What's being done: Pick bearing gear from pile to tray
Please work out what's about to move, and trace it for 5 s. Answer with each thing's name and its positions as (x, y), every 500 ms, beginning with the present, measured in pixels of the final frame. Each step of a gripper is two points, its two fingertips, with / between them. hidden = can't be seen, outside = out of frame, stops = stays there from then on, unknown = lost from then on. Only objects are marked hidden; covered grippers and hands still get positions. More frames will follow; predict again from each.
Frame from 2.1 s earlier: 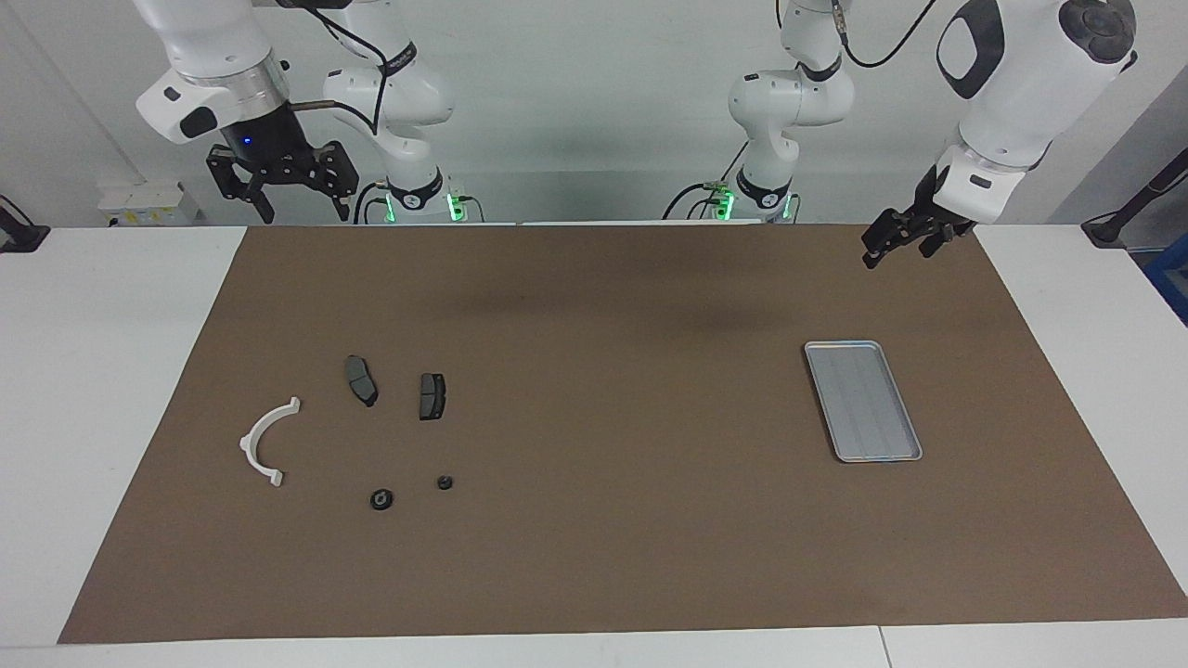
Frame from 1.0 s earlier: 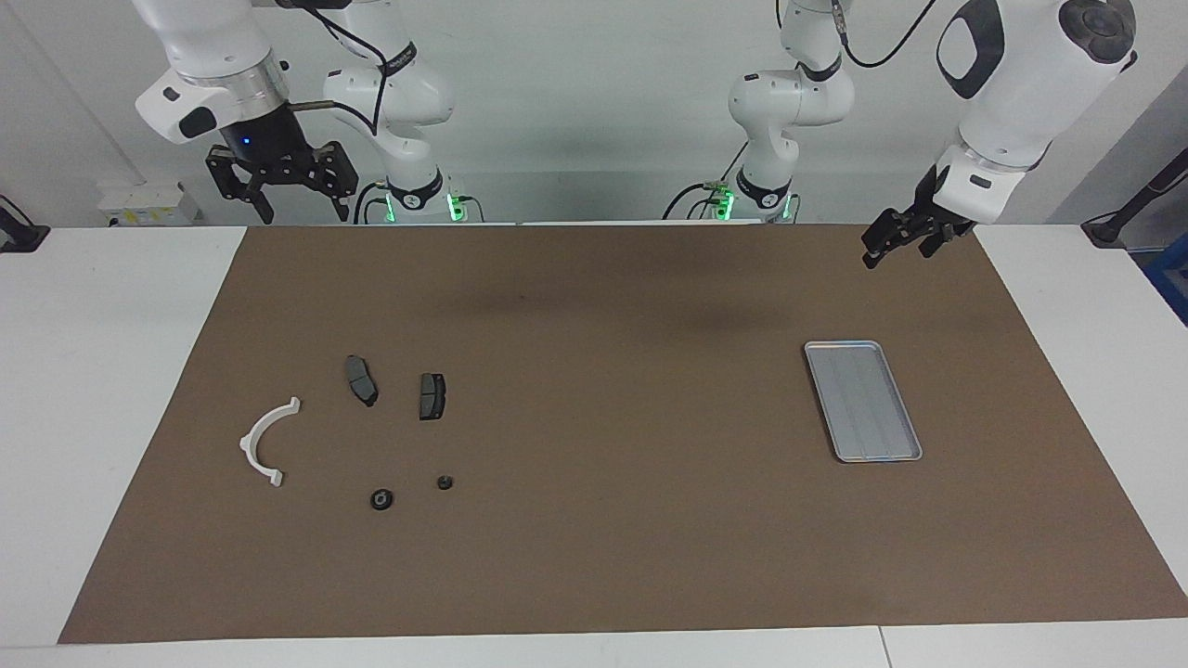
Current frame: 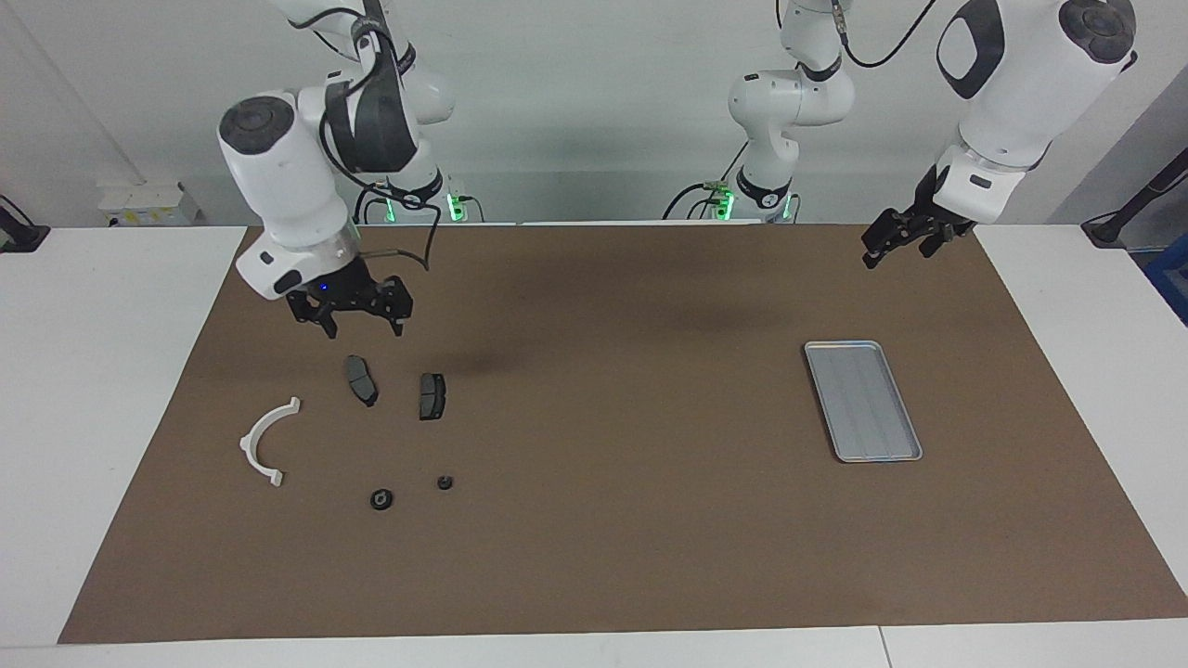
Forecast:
small black bearing gear: (445, 482) (445, 482) (445, 482) (445, 482) (445, 482) (445, 482) (445, 482) (451, 469) (532, 398) (627, 364) (688, 354)
robot's right gripper: (336, 333)/(396, 332) (403, 409)/(459, 412) (410, 461)/(463, 465) (412, 475)/(466, 479) (417, 480)/(467, 483) (419, 483)/(463, 486) (437, 487)/(451, 488) (436, 474)/(450, 476) (539, 377)/(553, 381) (655, 317)/(669, 321) (680, 363)/(693, 367)

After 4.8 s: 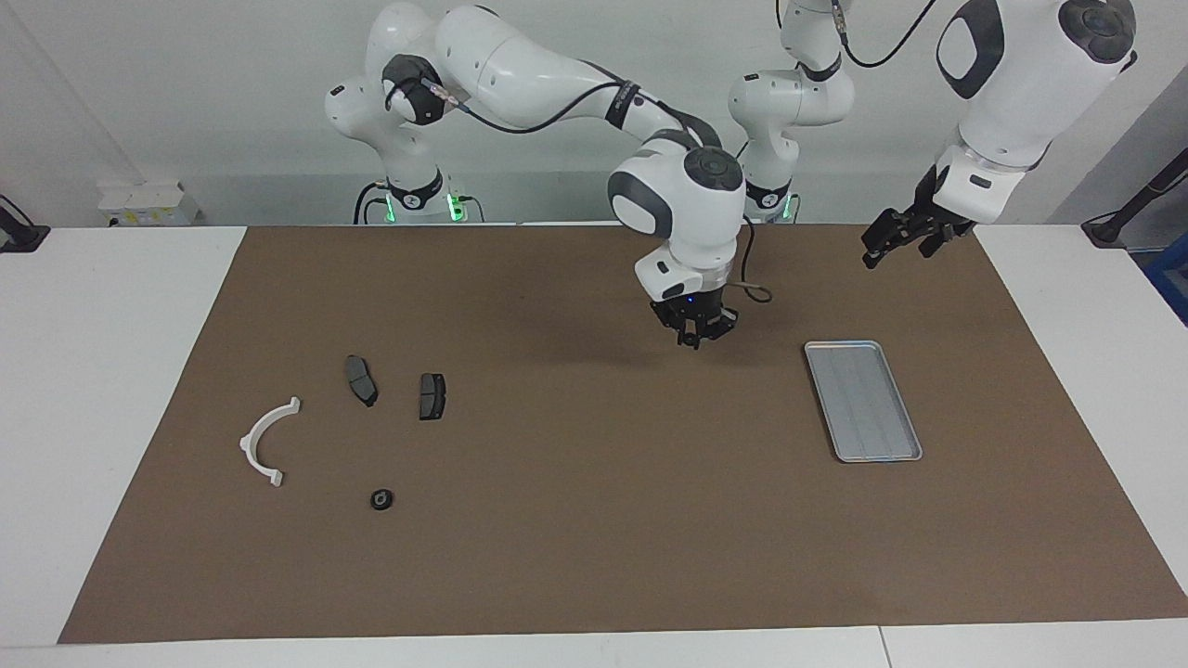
small black bearing gear: (692, 341) (678, 379) stops
robot's left gripper: (873, 262)/(925, 252) (873, 262)/(925, 252) (873, 262)/(925, 252) (873, 262)/(925, 252) (873, 262)/(925, 252) (874, 263)/(926, 253) (822, 277)/(879, 274) (698, 314)/(752, 310) (658, 380)/(703, 364) (655, 401)/(695, 384) (660, 399)/(691, 385)
robot's right gripper: (682, 342)/(695, 346) (670, 384)/(682, 387) (668, 388)/(681, 392) (644, 377)/(690, 392) (588, 383)/(642, 398) (440, 415)/(504, 413) (338, 454)/(402, 451) (336, 481)/(394, 480) (354, 488)/(409, 488) stops

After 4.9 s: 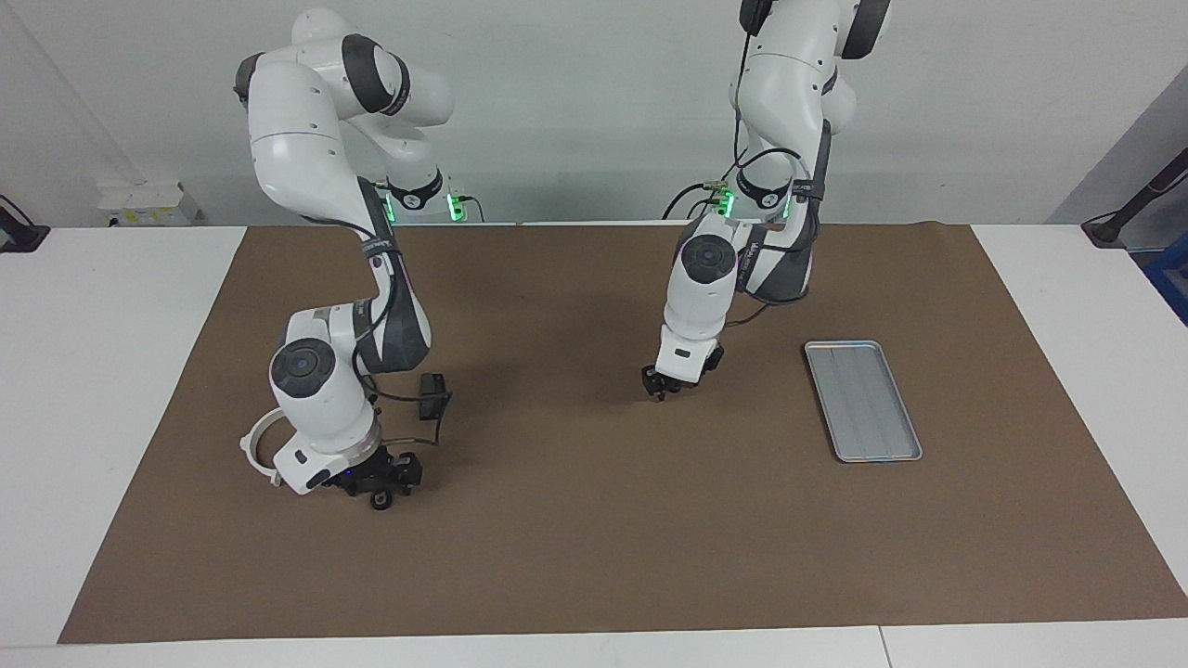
small black bearing gear: (674, 386) (670, 388) (689, 385) (748, 379) (826, 371) (859, 365) (853, 365) stops
large black bearing gear: (381, 499) (381, 499) (376, 490) (426, 425) (505, 332) (586, 308) (631, 344) (642, 378) stops
robot's left gripper: (660, 399)/(691, 386) (661, 397)/(688, 386) (670, 396)/(681, 391) (798, 372)/(811, 371) (844, 374)/(856, 375) (854, 368)/(866, 368) (849, 371)/(861, 370) (844, 371)/(857, 370) (832, 375)/(879, 371) (809, 379)/(855, 373) (704, 377)/(748, 365)
robot's right gripper: (353, 490)/(406, 490) (364, 497)/(394, 498) (368, 496)/(388, 497) (363, 425)/(386, 424) (471, 314)/(494, 315) (584, 297)/(605, 302) (622, 341)/(640, 347) (635, 380)/(651, 386) (632, 381)/(653, 388) (603, 385)/(650, 405) (564, 385)/(615, 402)

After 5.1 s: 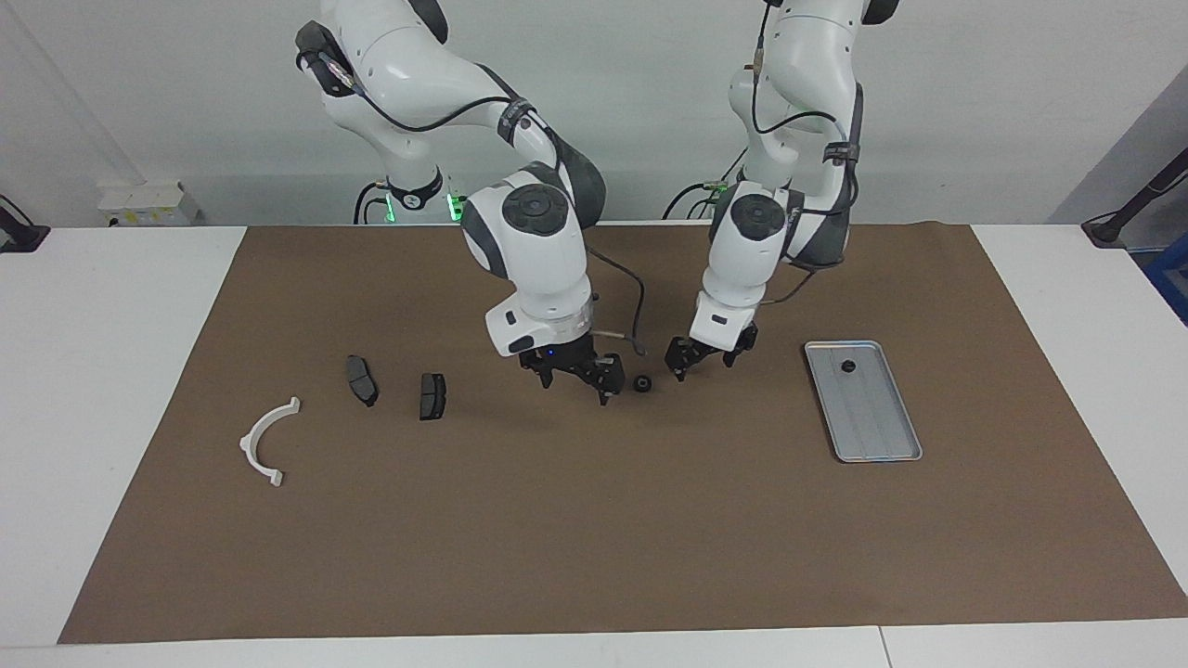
large black bearing gear: (642, 384) (642, 384) (642, 384) (642, 384) (641, 384) (735, 394) (846, 400) (865, 406) stops
robot's left gripper: (677, 381)/(720, 367) (629, 387)/(671, 370) (625, 394)/(662, 378) (625, 397)/(655, 384) (632, 395)/(651, 386) (712, 405)/(729, 398) (850, 407)/(869, 404) (863, 411)/(882, 409) (858, 411)/(876, 409) (854, 411)/(873, 410) (849, 407)/(889, 403)
robot's right gripper: (547, 386)/(600, 401) (448, 381)/(509, 381) (317, 339)/(386, 331) (269, 288)/(341, 280) (266, 265)/(337, 260) (268, 254)/(338, 251) stops

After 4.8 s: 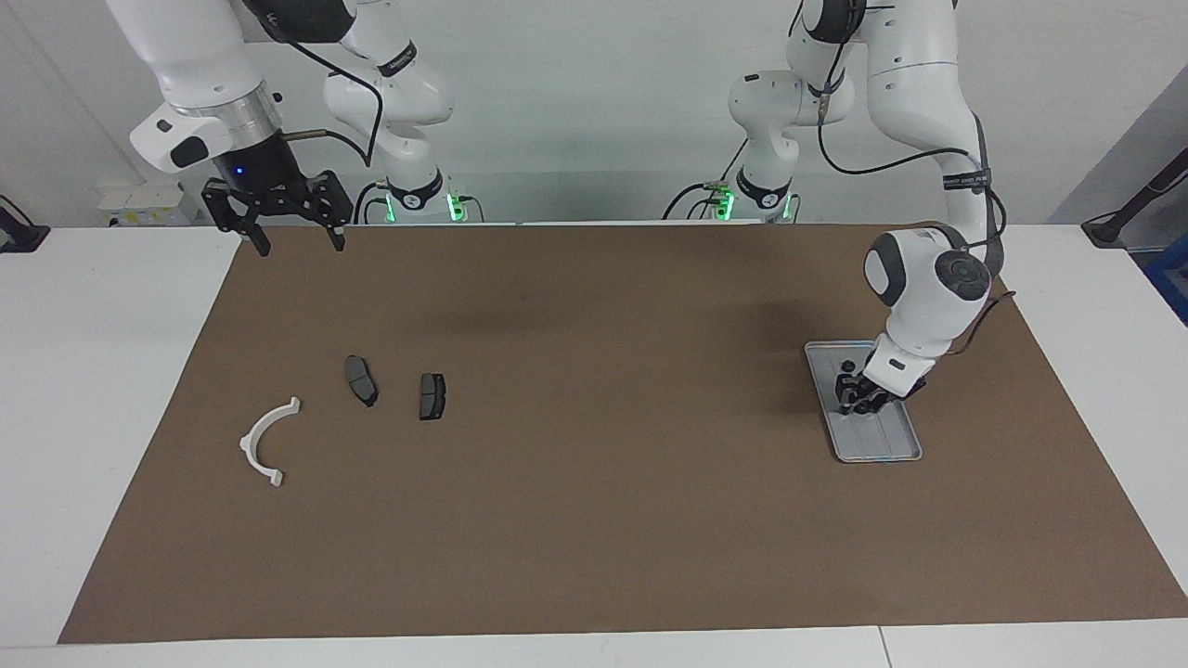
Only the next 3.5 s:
robot's left gripper: (848, 412)/(876, 410) (895, 347)/(949, 343) (906, 267)/(962, 263) (903, 265)/(959, 262) (904, 263)/(962, 260) (900, 260)/(959, 258) (894, 255)/(954, 254) (883, 257)/(943, 256)

